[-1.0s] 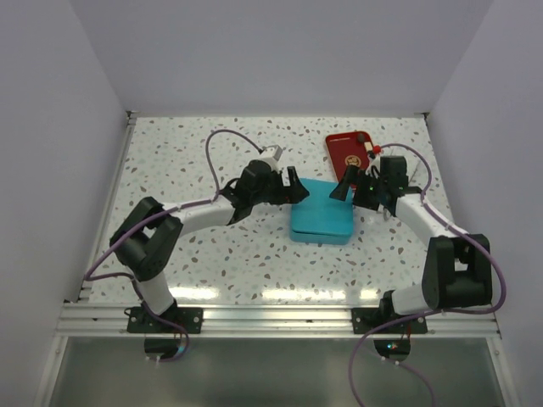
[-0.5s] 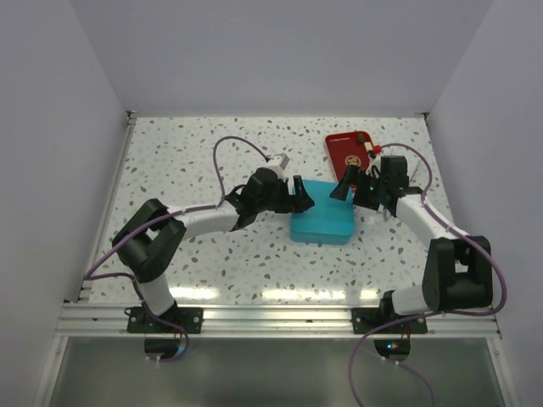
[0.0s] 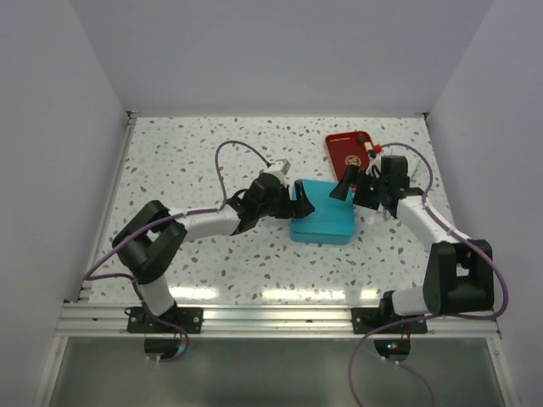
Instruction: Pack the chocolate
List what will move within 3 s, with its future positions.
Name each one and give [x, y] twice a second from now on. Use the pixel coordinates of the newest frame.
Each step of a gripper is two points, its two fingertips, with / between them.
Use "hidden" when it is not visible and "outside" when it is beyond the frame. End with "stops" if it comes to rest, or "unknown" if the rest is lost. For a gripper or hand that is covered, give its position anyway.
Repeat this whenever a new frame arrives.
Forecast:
robot's left gripper: [292, 208]/[314, 208] [291, 208]/[313, 208] [292, 207]/[314, 208] [289, 207]/[312, 208] [248, 175]/[274, 173] [204, 163]/[236, 161] [197, 164]/[229, 163]
robot's right gripper: [331, 195]/[352, 201] [330, 196]/[351, 202] [329, 198]/[351, 204] [329, 198]/[351, 204] [339, 194]/[364, 198] [359, 180]/[386, 187] [365, 177]/[391, 184]

